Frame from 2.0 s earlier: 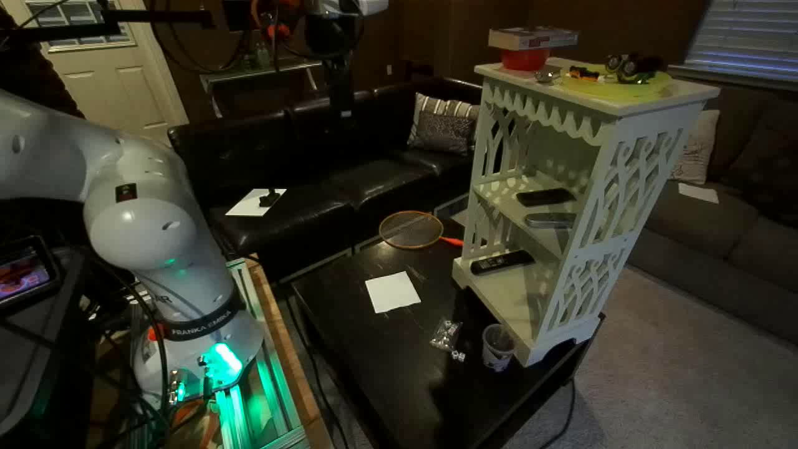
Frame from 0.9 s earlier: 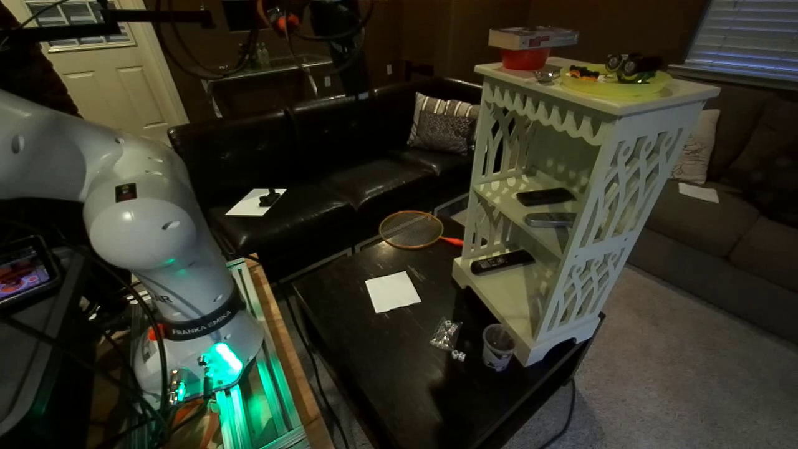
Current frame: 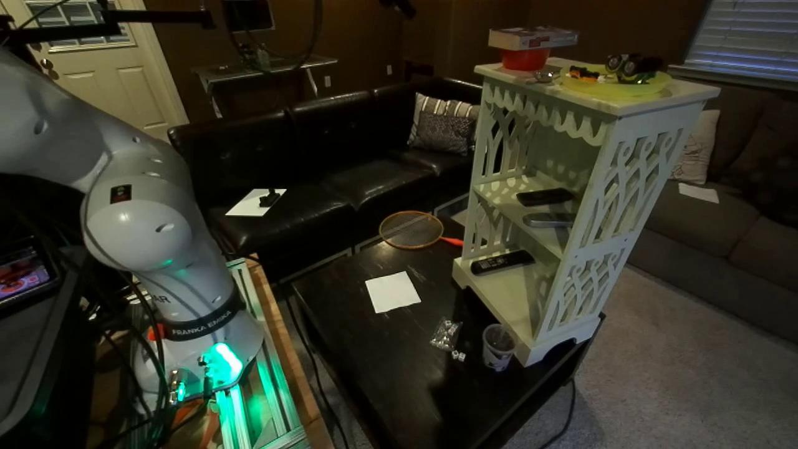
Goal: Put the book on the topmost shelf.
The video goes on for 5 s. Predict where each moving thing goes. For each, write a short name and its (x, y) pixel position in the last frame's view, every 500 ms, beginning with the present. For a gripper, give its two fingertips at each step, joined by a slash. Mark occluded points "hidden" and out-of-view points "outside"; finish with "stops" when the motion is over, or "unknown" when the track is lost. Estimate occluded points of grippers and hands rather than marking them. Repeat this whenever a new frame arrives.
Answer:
gripper: outside/(419, 12) outside/(449, 14) outside/(445, 21) outside/(471, 27) outside/(477, 22) (502, 11)/(486, 55) (510, 19)/(493, 61) (516, 9)/(499, 52) (518, 11)/(502, 52) (520, 22)/(506, 58) (520, 32)/(515, 47)

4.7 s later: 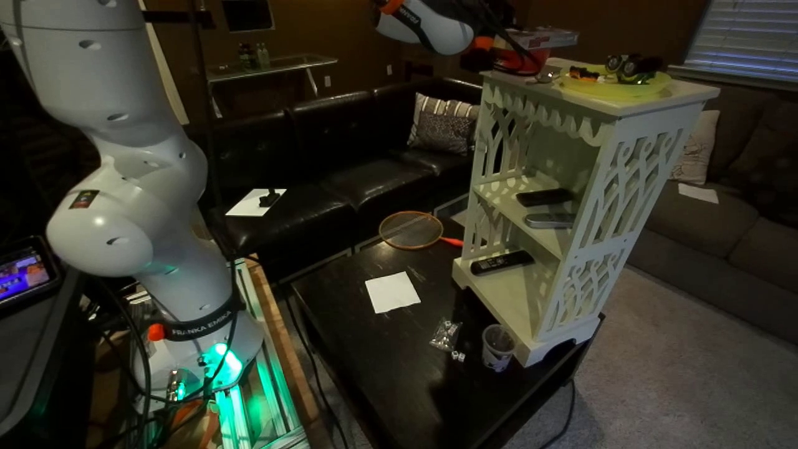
book: (534, 39) (536, 26) (538, 14) (540, 4) hidden hidden hidden hidden hidden hidden hidden
gripper: (520, 29)/(509, 57) (520, 32)/(515, 45) (523, 24)/(518, 38) outside/(498, 8) outside (402, 4)/(392, 12) (404, 118)/(393, 122) (408, 156)/(396, 156) (411, 163)/(399, 163) (438, 179)/(427, 176) (470, 186)/(459, 182)

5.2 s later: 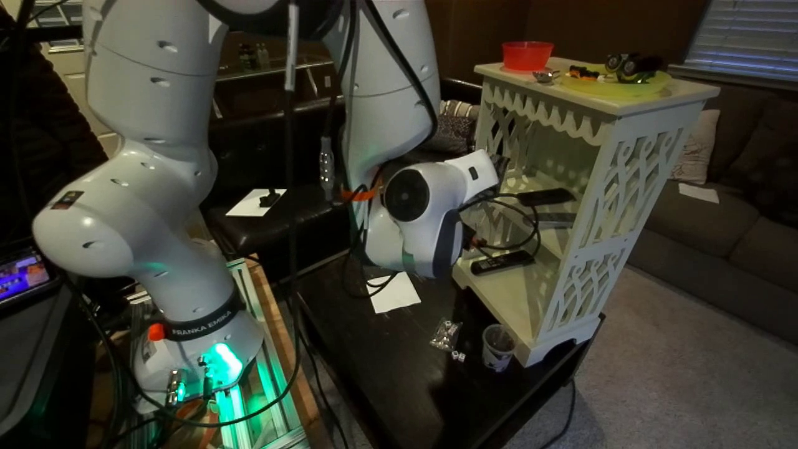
book: hidden (513, 172) (524, 176) (538, 183) (552, 189) (559, 194) (561, 198) (568, 208) (575, 217) stops
gripper: (480, 182)/(469, 179) (502, 180)/(491, 176) (509, 183)/(499, 178) (540, 176)/(530, 170) (542, 190)/(533, 184) (541, 203)/(532, 197) (543, 204)/(535, 198) (562, 208)/(554, 201) (575, 219)/(563, 210) (571, 232)/(547, 212) (563, 236)/(536, 216)

